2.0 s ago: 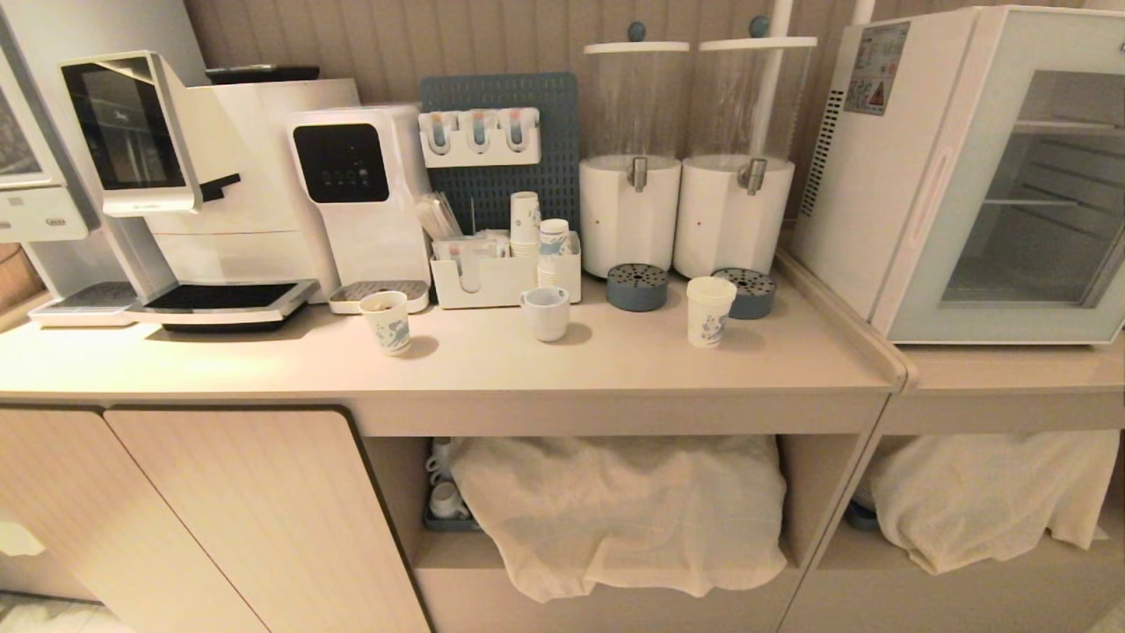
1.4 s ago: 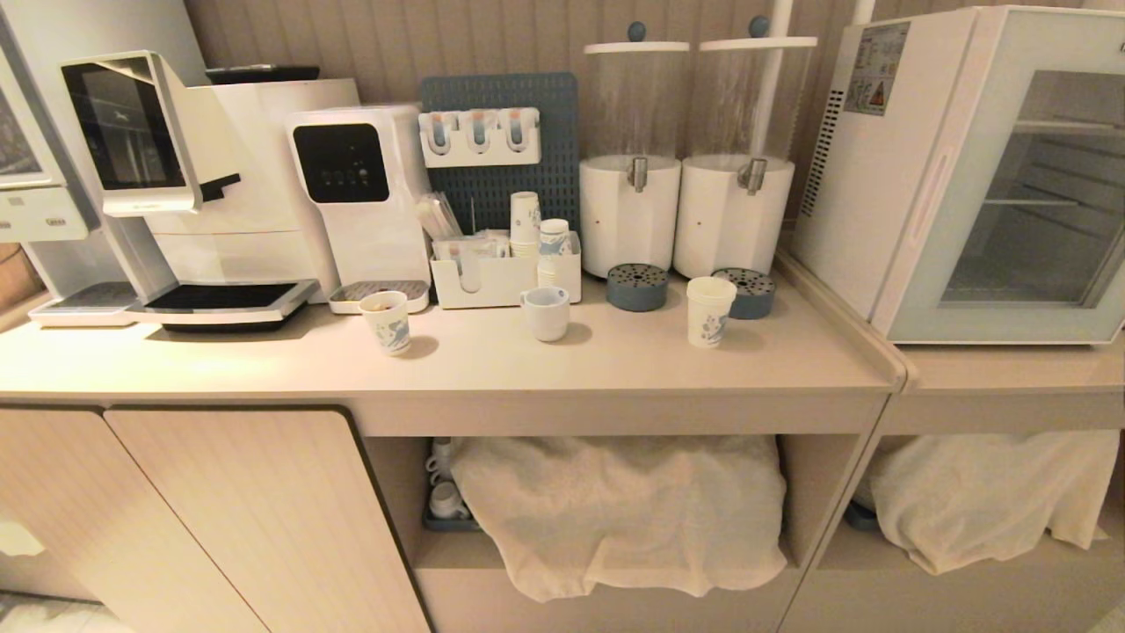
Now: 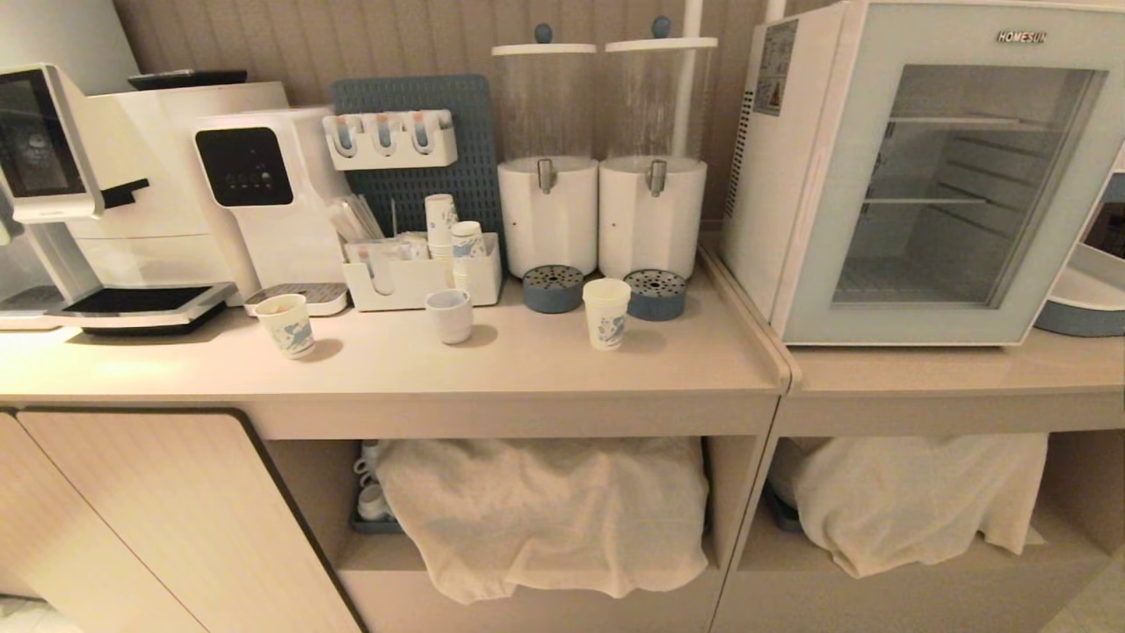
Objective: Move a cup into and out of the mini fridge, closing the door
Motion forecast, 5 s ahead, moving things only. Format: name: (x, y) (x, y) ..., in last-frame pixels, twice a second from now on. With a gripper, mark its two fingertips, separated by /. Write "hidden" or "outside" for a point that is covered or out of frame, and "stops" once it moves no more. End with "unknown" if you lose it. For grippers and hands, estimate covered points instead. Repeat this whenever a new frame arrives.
glass mini fridge door: (946, 183) (897, 183) (829, 183) (755, 183) (711, 183) (668, 183) (636, 183) (636, 183) (636, 183) (646, 194) (652, 199)
white paper cup with blue print: (606, 313) (546, 314) (486, 315) (426, 316) (392, 317) (359, 318) (336, 318) (336, 318) (336, 318) (317, 340) (308, 350)

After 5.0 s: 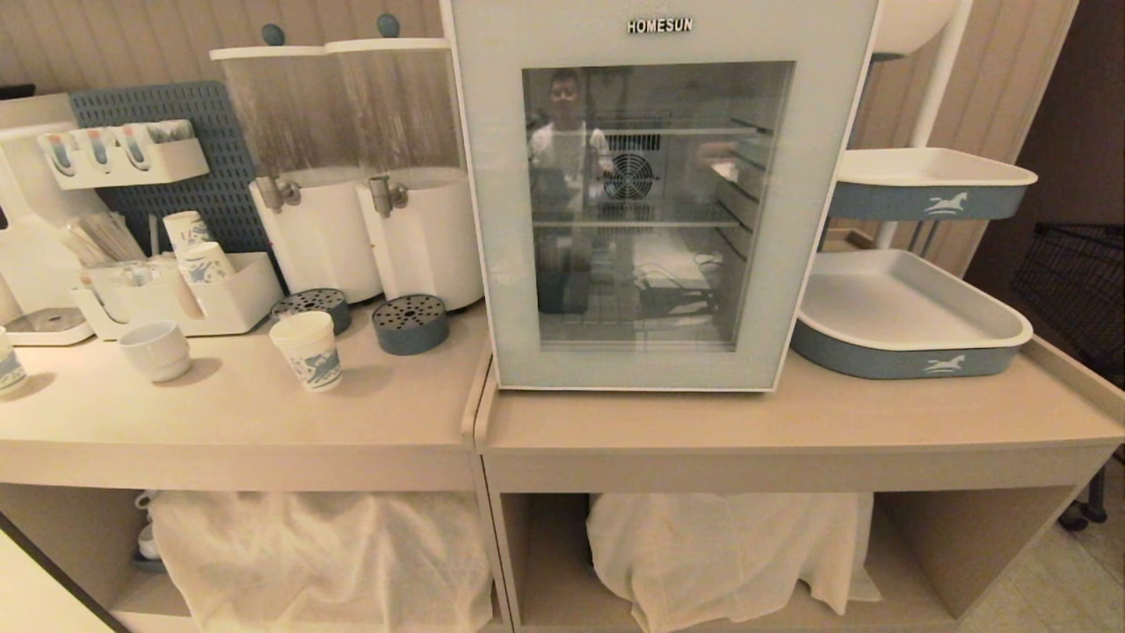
robot's left gripper: outside outside outside outside outside (167, 121)/(169, 120) (329, 257)/(329, 258) (388, 253)/(385, 283) (460, 239)/(453, 284) (449, 240)/(448, 290) (467, 236)/(473, 284)

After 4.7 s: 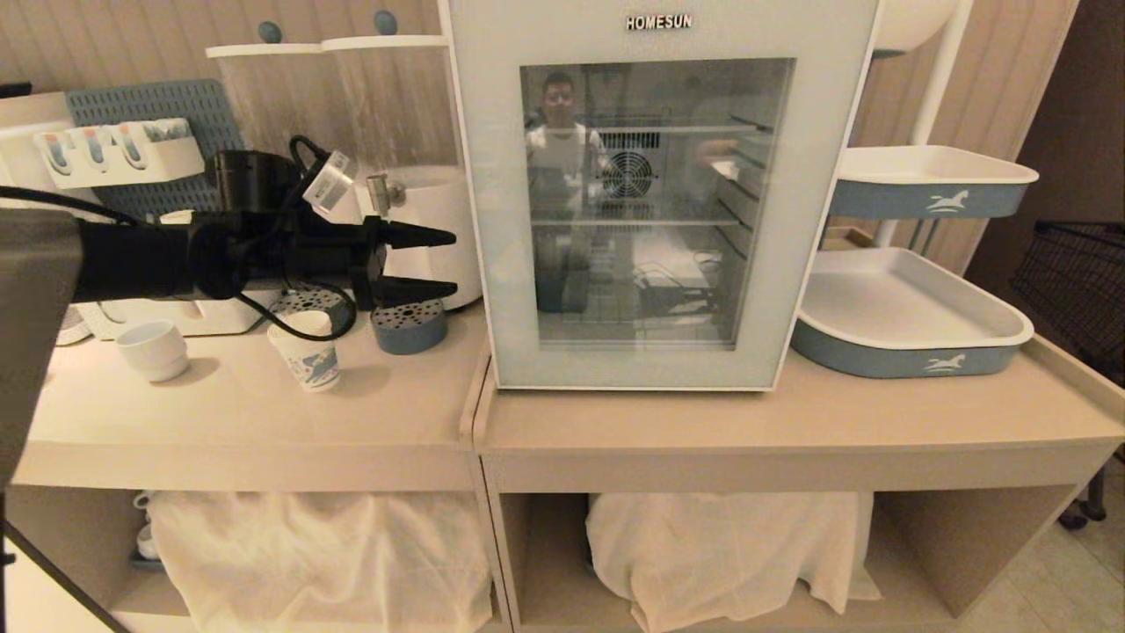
glass mini fridge door: (652, 199) (653, 199) (654, 199) (654, 199) (656, 202) (662, 213) (686, 234) (773, 269) (908, 296) (933, 297) (932, 297)
robot's left gripper: (448, 236)/(451, 286) (472, 242)/(479, 290) (485, 252)/(492, 301) (498, 261)/(507, 308) (502, 272)/(500, 315) (495, 281)/(482, 325) (513, 314)/(481, 390) (603, 396)/(570, 582) (700, 480)/outside (730, 483)/outside (382, 358)/(407, 618)

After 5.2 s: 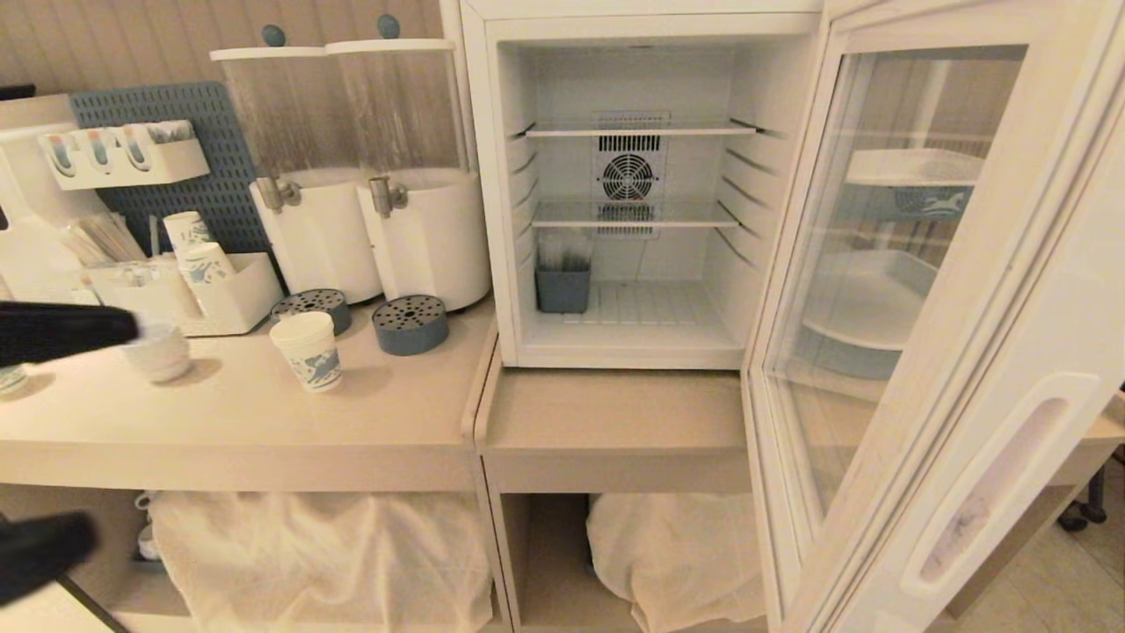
glass mini fridge door: (932, 297) (929, 297) (928, 297) (928, 297) (930, 297) (907, 287) (885, 276) (859, 265) (846, 260) (853, 258) (929, 254)
white paper cup with blue print: (308, 350) (308, 350) (308, 350) (308, 350) (308, 350) (317, 340) (326, 330) (335, 320) (337, 316) (342, 316) (383, 314)
robot's left gripper: (141, 325)/(97, 528) outside outside outside outside outside stops

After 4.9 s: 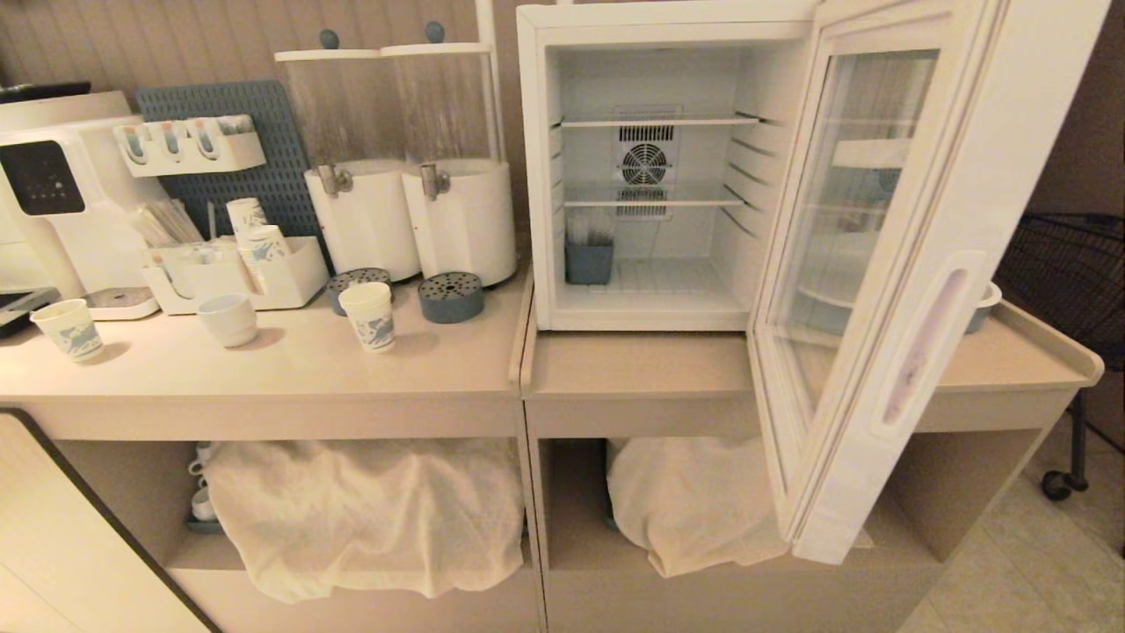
glass mini fridge door: (914, 255) (971, 253) (1028, 251) (1067, 247) (1088, 247) (1096, 281) (1105, 316) (1111, 339) (1114, 348) stops
white paper cup with blue print: (367, 315) (427, 314) (487, 313) (546, 312) (606, 310) (659, 309) (686, 317) (695, 333) stops

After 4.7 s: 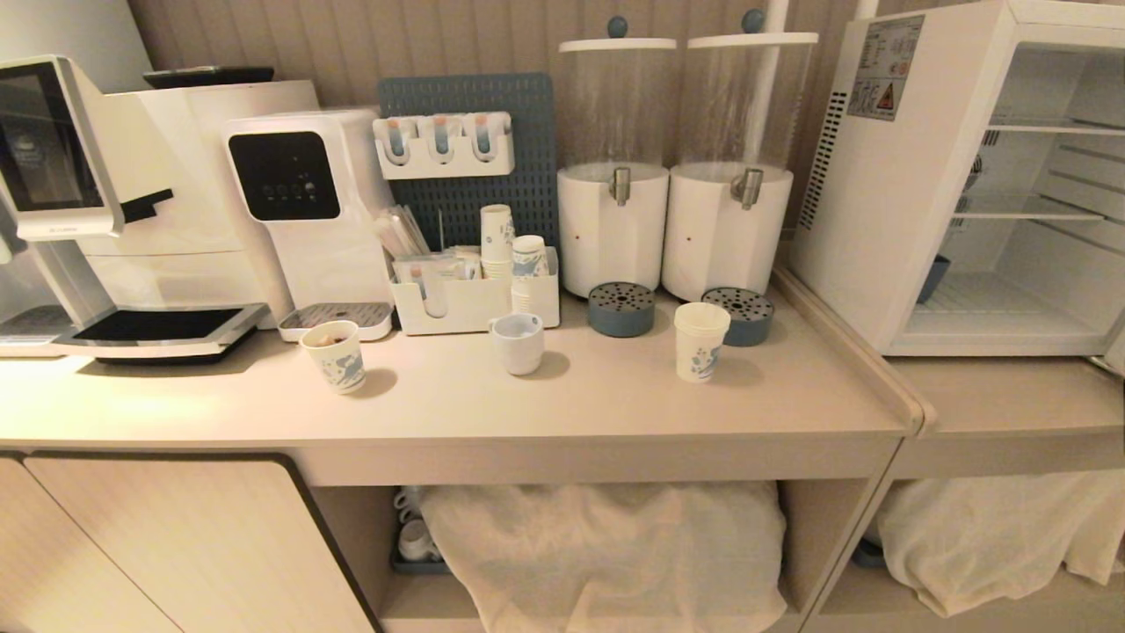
robot's right gripper: outside outside (968, 285)/(969, 285) (815, 369)/(835, 354) (720, 361)/(756, 338) (692, 365)/(731, 338) (681, 358)/(721, 333) (682, 347)/(707, 331) (701, 343)/(721, 332) (828, 267)/(853, 255) outside

